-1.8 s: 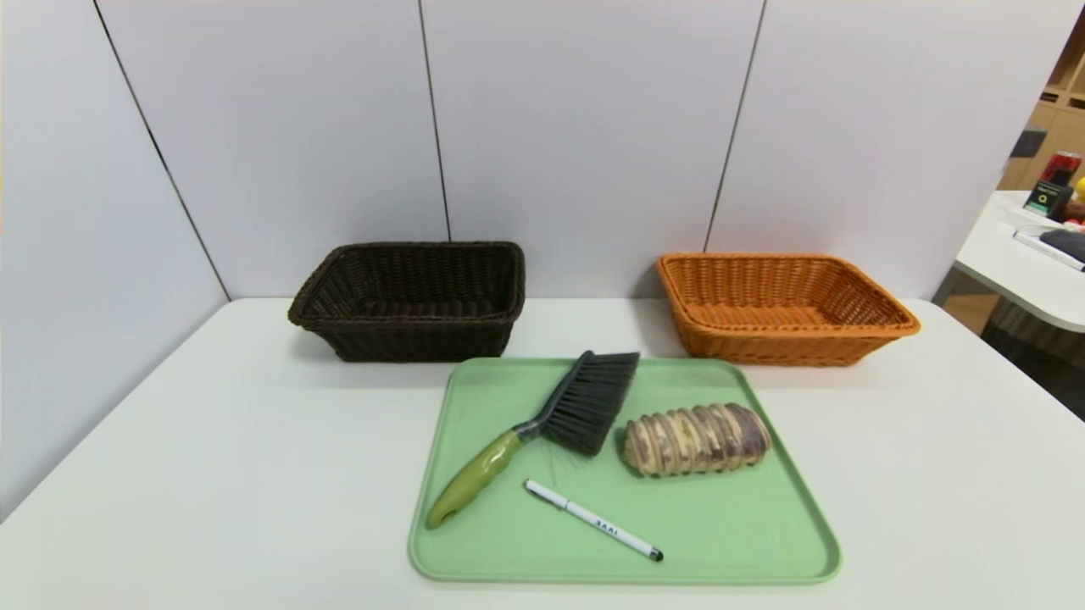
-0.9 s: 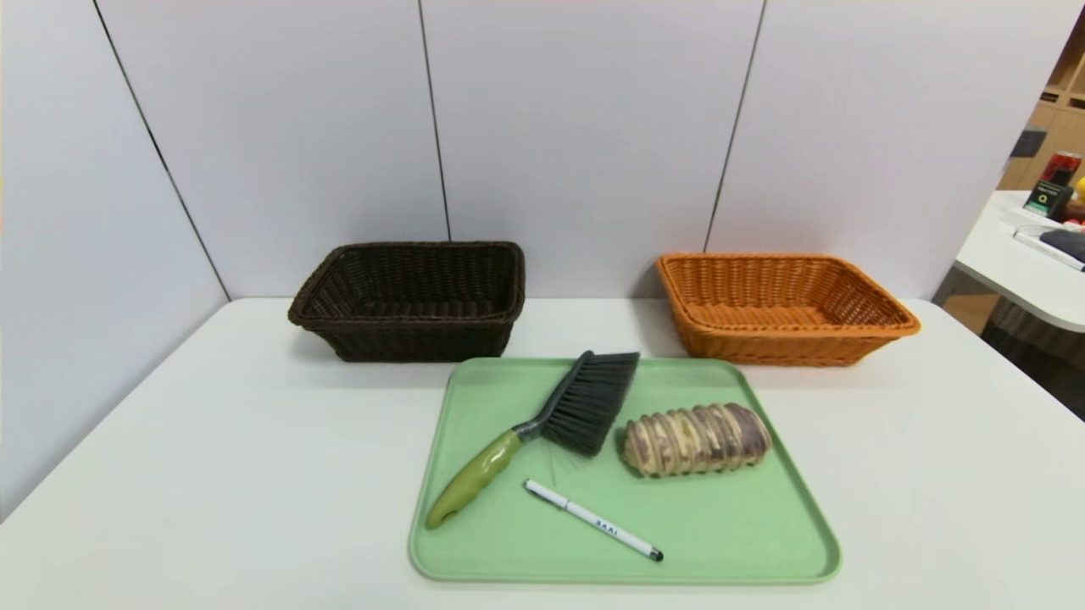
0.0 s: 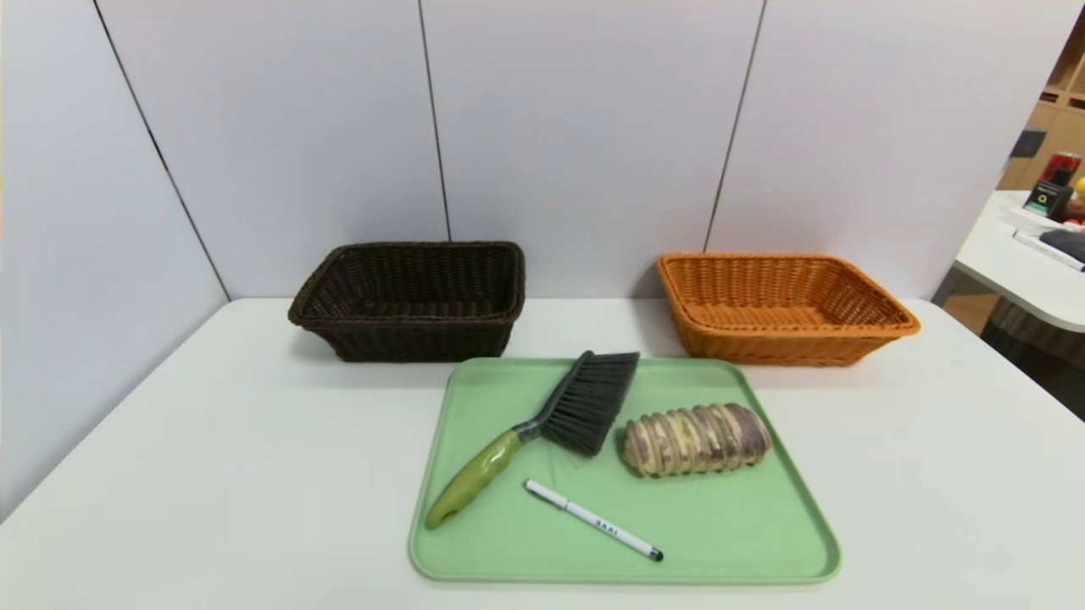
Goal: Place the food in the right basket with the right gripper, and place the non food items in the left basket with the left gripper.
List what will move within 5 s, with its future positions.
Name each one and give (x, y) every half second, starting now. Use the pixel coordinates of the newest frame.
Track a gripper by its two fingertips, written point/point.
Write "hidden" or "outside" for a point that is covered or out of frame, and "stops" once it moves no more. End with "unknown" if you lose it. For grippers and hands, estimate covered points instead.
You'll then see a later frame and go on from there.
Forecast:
left gripper: outside (207, 449)/(103, 430) (304, 423)/(224, 400) (432, 432)/(371, 380) (469, 437)/(415, 379) (482, 440)/(434, 382) (489, 443)/(442, 385) (504, 460)/(451, 399) (515, 477)/(457, 416) (517, 484)/(457, 425) (518, 487)/(457, 430)
right gripper: outside (1002, 508)/(1083, 495) (953, 505)/(1041, 490) (928, 519)/(1012, 498) (927, 524)/(1010, 502) (931, 528)/(1013, 504) (937, 531)/(1017, 506) (942, 534)/(1021, 509) (947, 539)/(1028, 512) (949, 545)/(1029, 518) (948, 554)/(1028, 526)

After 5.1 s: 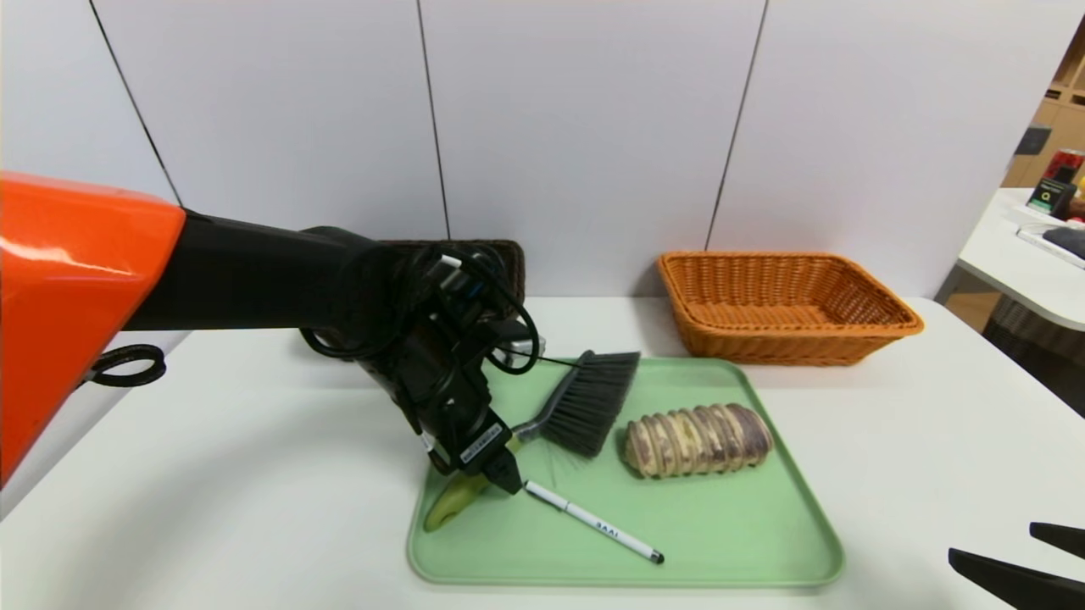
green-handled brush: (542, 429) (542, 429) (542, 429) (542, 429) (541, 424) (537, 420) (534, 407) (529, 381) (506, 328) (442, 282) (420, 257)
left gripper: (519, 490)/(458, 432) (517, 493)/(458, 435) (517, 495)/(458, 438) (512, 488)/(466, 446) (502, 477)/(476, 455) (498, 470)/(480, 454) (496, 450)/(478, 434) (493, 427)/(475, 412) (464, 382)/(447, 365) (393, 333)/(378, 317) (365, 302)/(351, 285)
right gripper: (948, 556)/(1029, 529) (951, 560)/(1032, 532) (953, 563)/(1034, 534) (953, 563)/(1034, 534) (953, 562)/(1034, 534) (953, 561)/(1036, 534) (955, 561)/(1036, 534) (960, 563)/(1041, 532) (962, 563)/(1044, 532) (962, 565)/(1044, 535) (966, 570)/(1047, 543)

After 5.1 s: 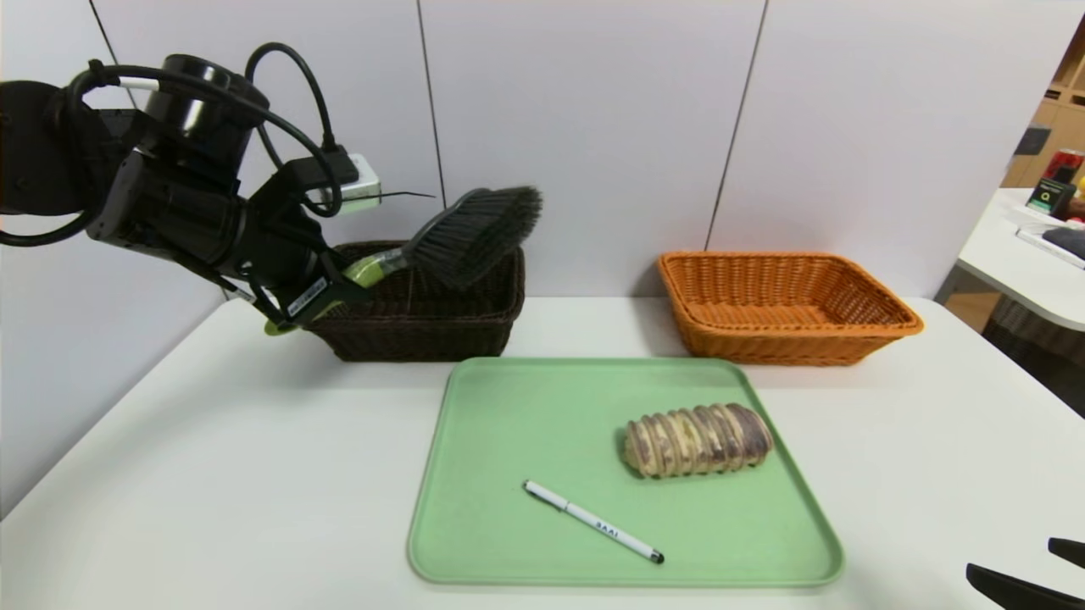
left gripper: (363, 298)/(349, 281) (356, 273)/(343, 257) (361, 286)/(348, 270) (364, 288)/(349, 272) (365, 286)/(348, 268) (367, 285)/(348, 263) (380, 284)/(353, 241) (413, 253)/(373, 205) (498, 341)/(451, 281) (581, 452)/(535, 369) (597, 522)/(566, 420)

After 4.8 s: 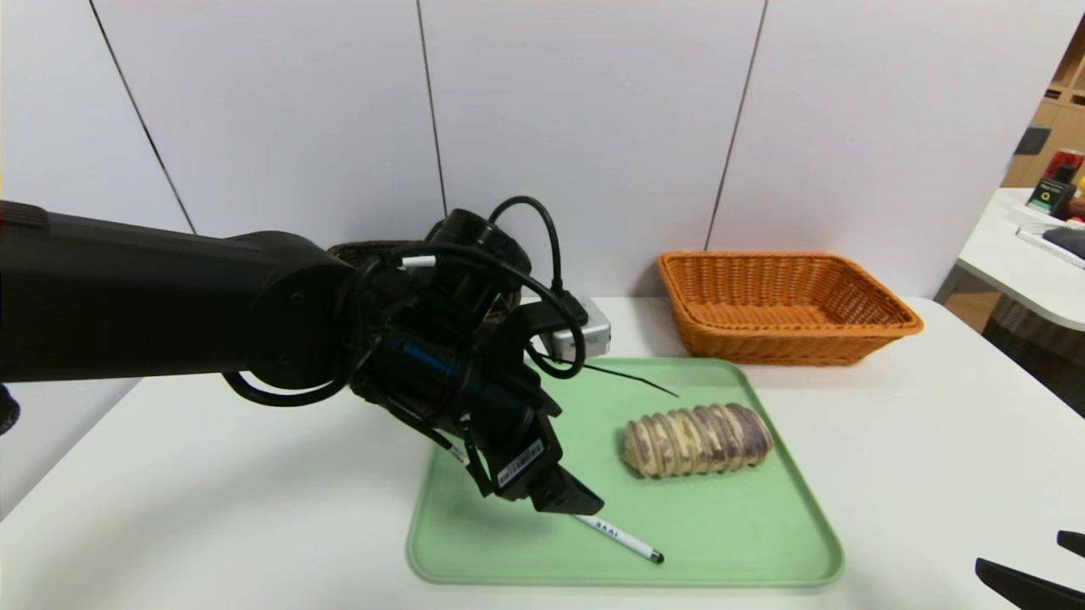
left gripper: (600, 507)/(561, 410) (592, 545)/(572, 436) (586, 552)/(578, 441) (578, 554)/(583, 445) (556, 525)/(575, 427) (556, 532)/(575, 436) (558, 535)/(576, 441) (566, 540)/(584, 444) (575, 545)/(591, 448) (582, 549)/(597, 451) (587, 552)/(600, 454)
right gripper: (975, 566)/(1058, 537) (970, 572)/(1052, 544) (970, 581)/(1051, 552) (970, 589)/(1051, 561) stops

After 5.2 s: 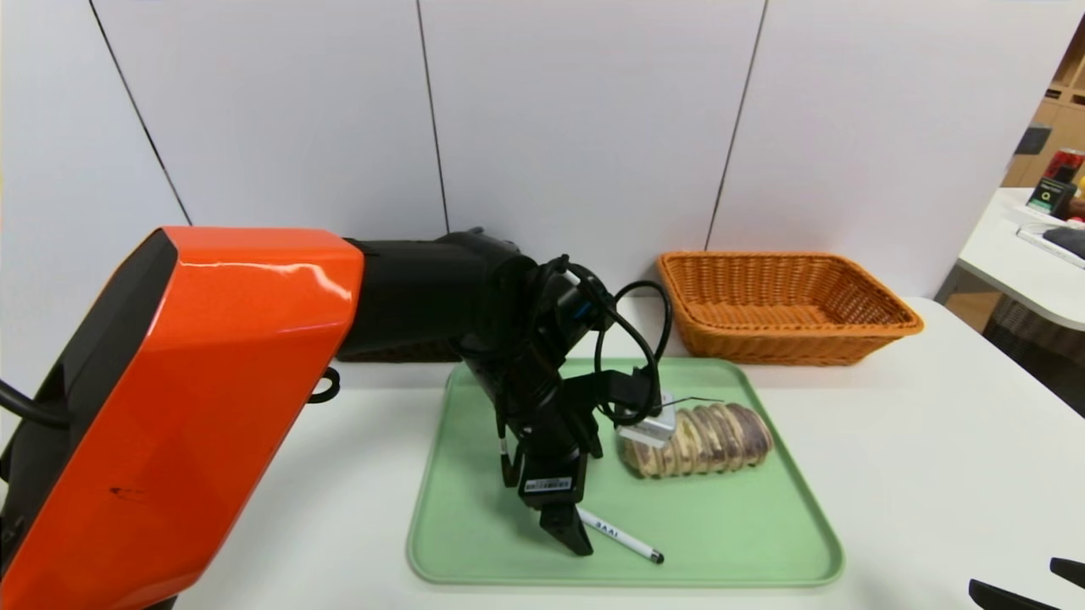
white pen: (592, 520) (592, 520) (592, 520) (592, 520) (592, 520) (593, 513) (595, 504) (597, 496) (595, 491) (580, 456) (515, 385)
left gripper: (590, 554)/(600, 456) (588, 556)/(600, 459) (592, 552)/(604, 456) (592, 552)/(604, 455) (592, 551)/(605, 454) (593, 537)/(604, 466) (594, 520)/(602, 479) (595, 505)/(600, 491) (594, 498)/(599, 485) (583, 463)/(586, 450) (517, 392)/(522, 378)

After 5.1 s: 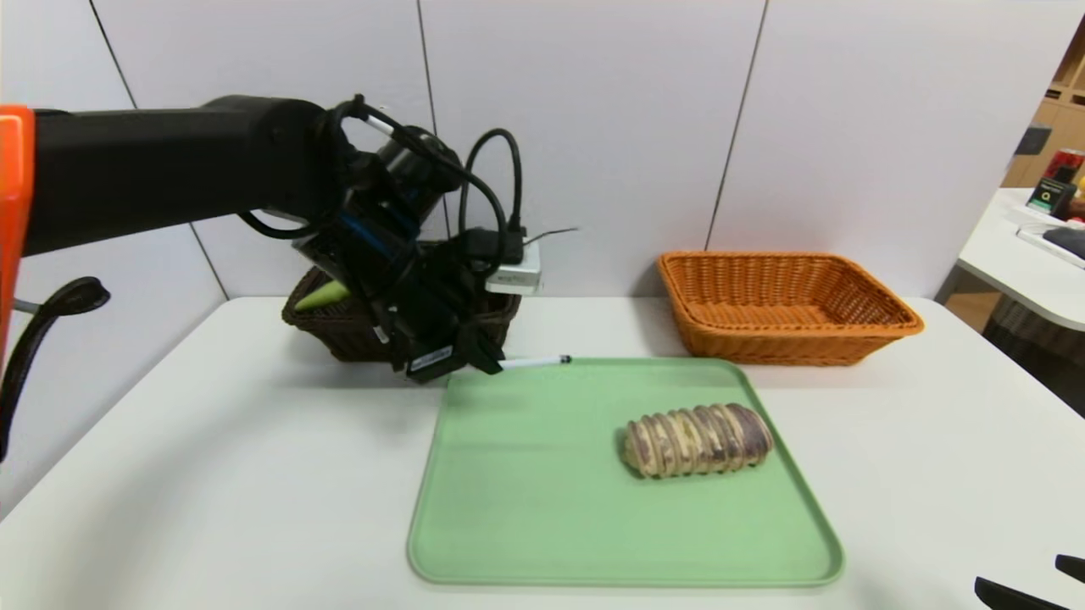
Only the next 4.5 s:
white pen: (495, 364) (472, 331) (449, 297) (437, 294) (441, 294) (443, 294) (444, 295) hidden hidden hidden
left gripper: (497, 371)/(502, 358) (471, 337)/(473, 325) (444, 304)/(444, 292) (434, 301)/(432, 289) (435, 302)/(433, 290) (437, 302)/(435, 290) (438, 305)/(435, 283) (441, 308)/(428, 266) (452, 296)/(421, 251) (442, 357)/(399, 304)

